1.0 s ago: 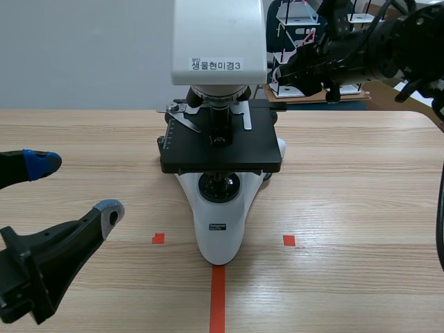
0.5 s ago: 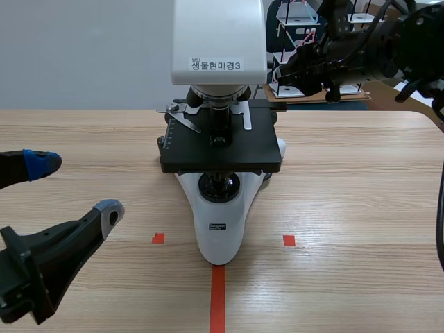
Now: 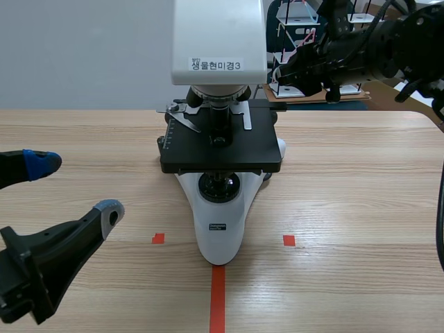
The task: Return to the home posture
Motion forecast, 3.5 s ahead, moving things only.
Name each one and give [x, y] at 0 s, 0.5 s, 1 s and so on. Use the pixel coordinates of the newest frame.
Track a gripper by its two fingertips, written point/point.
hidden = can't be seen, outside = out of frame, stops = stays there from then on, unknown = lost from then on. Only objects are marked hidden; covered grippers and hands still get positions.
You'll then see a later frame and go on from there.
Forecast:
right gripper: [301, 59]/[275, 74] [317, 65]/[284, 80] [340, 113]/[293, 140] [349, 123]/[292, 165] [354, 128]/[291, 180] stops

